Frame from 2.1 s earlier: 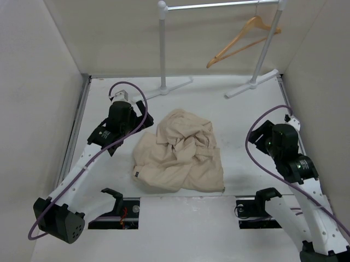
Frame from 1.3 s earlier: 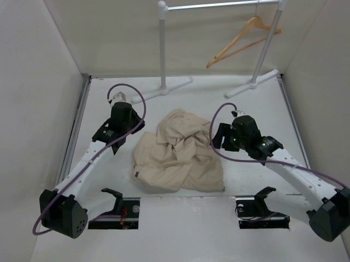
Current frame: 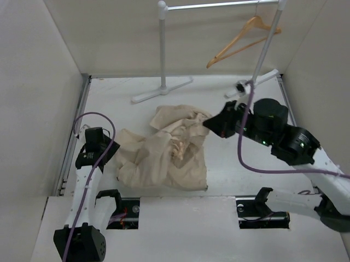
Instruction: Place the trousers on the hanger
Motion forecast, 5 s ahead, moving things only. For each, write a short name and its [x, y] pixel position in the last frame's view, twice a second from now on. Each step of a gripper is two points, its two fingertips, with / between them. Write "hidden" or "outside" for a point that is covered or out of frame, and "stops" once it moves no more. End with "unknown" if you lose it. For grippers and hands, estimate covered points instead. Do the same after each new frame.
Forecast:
beige trousers: [164, 150] [189, 163] [189, 162] [188, 161] [189, 155] [189, 149] [189, 146] [190, 146] [190, 146] [188, 147] [187, 147]
robot's left gripper: [111, 152]/[117, 145] [125, 137]/[136, 129] [169, 126]/[180, 120] [156, 110]/[157, 109] [133, 81]/[136, 80] [154, 107]/[166, 105] [124, 146]/[135, 139] [132, 162]/[139, 156] [125, 134]/[126, 133] [112, 104]/[113, 103] [91, 92]/[91, 89]
robot's right gripper: [204, 121]/[205, 121] [253, 148]/[253, 148] [233, 147]/[233, 147] [230, 146]/[230, 146] [234, 139]/[234, 139] [257, 128]/[257, 128] [251, 119]/[260, 127] [231, 148]/[234, 149] [221, 160]/[231, 165] [214, 168]/[226, 172] [213, 156]/[225, 160]

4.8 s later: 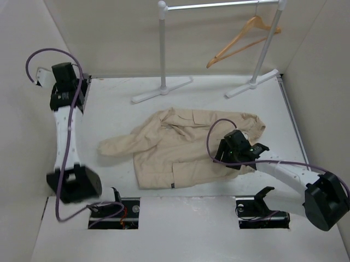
beige trousers: [187, 147] [187, 147] [187, 147] [187, 147] [185, 148] [183, 147] [180, 145] [179, 143] [183, 138] [184, 136] [185, 134]
robot's left gripper: [82, 86]/[83, 84] [110, 132]/[115, 123] [118, 172]/[122, 161] [120, 153]/[120, 151] [98, 122]/[98, 121] [93, 98]/[93, 97] [95, 87]/[97, 80] [125, 133]/[130, 125] [142, 161]/[151, 154] [152, 153]/[156, 149] [183, 118]/[184, 117]
robot's right gripper: [214, 161]/[226, 165] [219, 157]/[220, 157] [212, 156]/[223, 159] [210, 159]/[220, 162] [212, 159]/[223, 163] [224, 139]/[235, 146] [251, 116]/[260, 125] [255, 125]/[255, 125] [264, 105]/[268, 115] [219, 149]/[224, 151] [216, 156]/[225, 161]

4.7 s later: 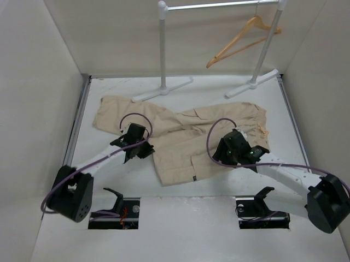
beige trousers: [184, 136] [186, 133] [187, 131] [187, 131] [187, 131] [186, 132] [180, 135] [173, 140] [172, 141] [174, 142] [178, 143]
robot's left gripper: [153, 151]/[154, 150] [224, 103]/[230, 100] [192, 127]/[199, 124] [170, 143]/[178, 136] [181, 138]/[184, 135] [178, 138]/[179, 138] [126, 129]/[128, 128] [103, 147]/[108, 144] [105, 132]/[111, 126] [122, 143]/[127, 138] [114, 162]/[117, 156]
robot's right gripper: [213, 158]/[222, 162] [225, 148]/[234, 154] [227, 150]/[228, 150] [220, 146]/[226, 148] [224, 156]/[229, 158] [228, 153]/[235, 157] [227, 145]/[232, 149] [226, 142]/[233, 149] [237, 142]/[237, 142] [256, 148]/[261, 154] [274, 159]/[274, 159]

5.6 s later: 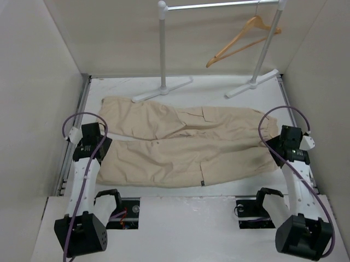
robot's left gripper: [103, 151]/[107, 143] [100, 134]/[103, 127] [100, 132]/[102, 129] [86, 130]/[90, 120] [92, 151]/[96, 141] [93, 150]/[98, 140] [83, 174]/[86, 164] [89, 173]/[89, 171] [79, 165]/[79, 164] [80, 149]/[80, 148] [88, 143]/[88, 142]
robot's right gripper: [270, 145]/[276, 157] [236, 147]/[237, 148] [223, 150]/[230, 154] [222, 149]/[232, 154] [218, 153]/[223, 155] [208, 157]/[217, 160] [204, 157]/[213, 159] [205, 158]/[214, 160] [236, 152]/[236, 152] [265, 149]/[271, 156] [272, 161]/[276, 168]

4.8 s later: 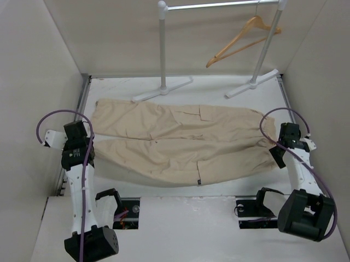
beige trousers: [181, 142] [181, 142] [179, 135] [178, 129] [178, 123] [180, 117] [179, 117] [178, 118] [177, 122] [179, 132] [179, 132]
robot's left gripper: [83, 145]/[84, 143] [90, 145]/[90, 144] [74, 136]/[75, 134] [72, 121]/[73, 120] [80, 102]/[81, 101] [88, 92]/[89, 91] [100, 108]/[110, 102] [106, 124]/[112, 117] [96, 136]/[101, 129] [84, 148]/[90, 138] [119, 129]/[128, 121]
robot's right gripper: [275, 157]/[280, 164] [266, 163]/[269, 167] [271, 151]/[271, 151] [274, 127]/[274, 127] [266, 105]/[266, 105] [261, 92]/[263, 95] [264, 112]/[265, 113] [261, 116]/[266, 124] [265, 128]/[265, 128] [271, 134]/[274, 143] [272, 133]/[277, 147]

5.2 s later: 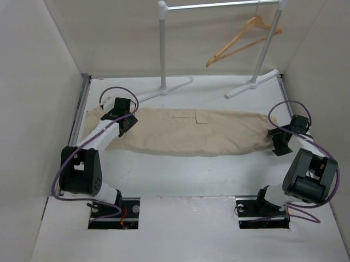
beige trousers: [179, 132] [183, 133] [194, 139] [196, 140] [177, 136] [157, 147] stops
robot's left gripper: [123, 130]/[131, 122] [110, 138]/[116, 129] [120, 152]/[127, 144] [136, 140]/[146, 133] [99, 113]/[109, 102] [76, 120]/[83, 106] [106, 130]/[114, 121] [122, 147]/[128, 141] [126, 133]/[132, 127] [153, 154]/[156, 153] [146, 163]/[149, 162]
robot's right gripper: [269, 136]/[274, 150] [268, 139]/[268, 140] [293, 123]/[293, 124] [282, 93]/[282, 94] [200, 83]/[201, 84] [114, 128]/[127, 128] [179, 125]/[180, 125] [201, 162]/[201, 162] [201, 156]/[204, 157] [190, 127]/[190, 127] [192, 127]/[192, 127]

